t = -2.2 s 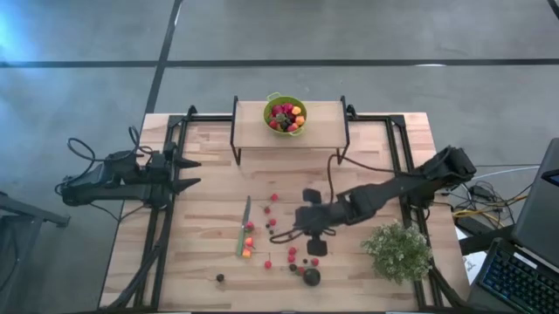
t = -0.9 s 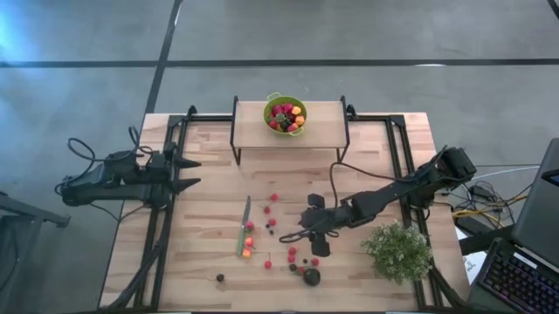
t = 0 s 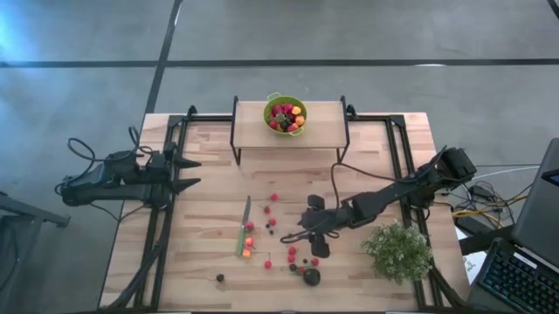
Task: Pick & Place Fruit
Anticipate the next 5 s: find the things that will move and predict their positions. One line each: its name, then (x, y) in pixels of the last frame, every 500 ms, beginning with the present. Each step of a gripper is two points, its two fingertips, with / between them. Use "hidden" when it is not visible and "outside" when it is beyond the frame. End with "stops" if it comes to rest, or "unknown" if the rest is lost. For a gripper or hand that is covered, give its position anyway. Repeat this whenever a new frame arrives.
robot's right gripper: (298, 237)/(297, 225) (293, 248)/(292, 237) (286, 249)/(285, 237) (289, 241)/(288, 232) (291, 240)/(291, 230) (293, 238)/(293, 232) (293, 235)/(293, 234) (293, 234)/(293, 233) (290, 232)/(290, 230) (290, 224)/(290, 222) (285, 210)/(285, 208)

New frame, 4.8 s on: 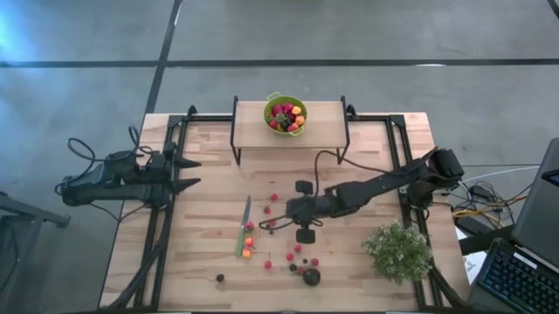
small dark blueberry: hidden (284, 197) (279, 167) (283, 143) (287, 120) stops
robot's right gripper: (286, 216)/(286, 214) (283, 197)/(283, 195) (280, 165)/(280, 163) (289, 129)/(290, 128) (292, 122)/(294, 120) (289, 125)/(295, 118) (286, 148)/(291, 139) (291, 205)/(292, 197) (303, 246)/(302, 240) (300, 257)/(298, 245) (296, 255)/(295, 242)

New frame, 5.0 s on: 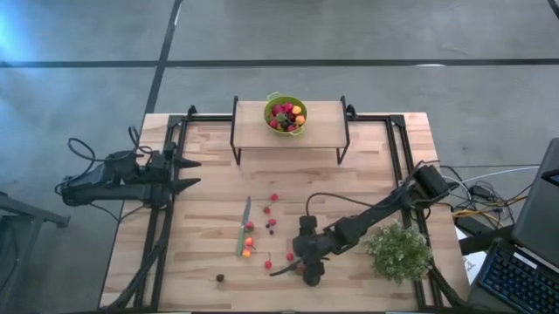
red berry: (290, 256) (290, 256) (289, 256) (289, 255) (288, 255) (288, 256) (287, 253) (282, 245) (279, 200) (277, 145) (285, 130)
robot's right gripper: (296, 255)/(295, 242) (298, 252)/(297, 244) (296, 253)/(296, 247) (297, 257)/(297, 246) (300, 256)/(300, 245) (299, 254)/(299, 248) (296, 253)/(296, 252) (291, 252)/(291, 252) (290, 209)/(290, 209) (289, 149)/(289, 149) (299, 126)/(299, 126)

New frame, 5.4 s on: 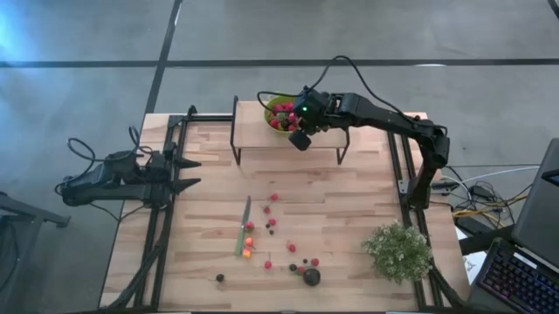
robot's right gripper: (301, 123)/(302, 123) (298, 127)/(302, 120) (292, 160)/(294, 152) (299, 231)/(297, 221) (296, 255)/(293, 241) (294, 253)/(292, 241) (293, 255)/(292, 244) (289, 257)/(288, 244) (289, 252)/(289, 237) (291, 255)/(290, 243) (291, 252)/(290, 245)

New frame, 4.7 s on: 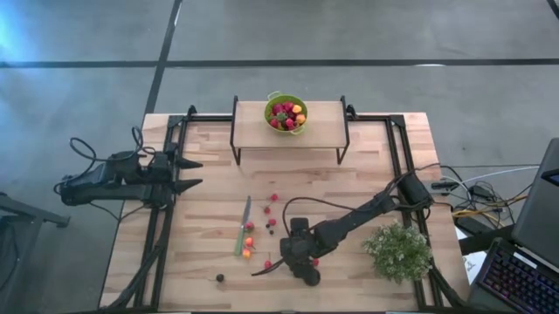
red cherry: hidden hidden hidden (284, 167) (289, 125) (294, 111) hidden hidden hidden (293, 114) (293, 114)
robot's right gripper: (291, 254)/(290, 243) (291, 251)/(290, 245) (287, 247)/(286, 242) (282, 187)/(282, 181) (288, 122)/(290, 117) (289, 114)/(295, 107) (280, 125)/(287, 113) (282, 186)/(282, 173) (288, 232)/(286, 221) (295, 260)/(292, 252) (294, 278)/(290, 268)

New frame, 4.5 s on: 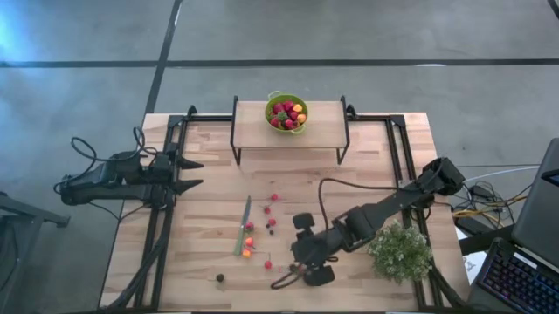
red strawberry: (300, 270) hidden hidden hidden hidden hidden (285, 188) (288, 135) (291, 112) (290, 109) (288, 108)
robot's right gripper: (295, 260)/(292, 252) (294, 278)/(290, 268) (292, 282)/(289, 272) (291, 278)/(290, 275) (291, 275)/(291, 275) (293, 255)/(293, 255) (281, 182)/(281, 182) (285, 128)/(285, 128) (290, 105)/(290, 105) stops

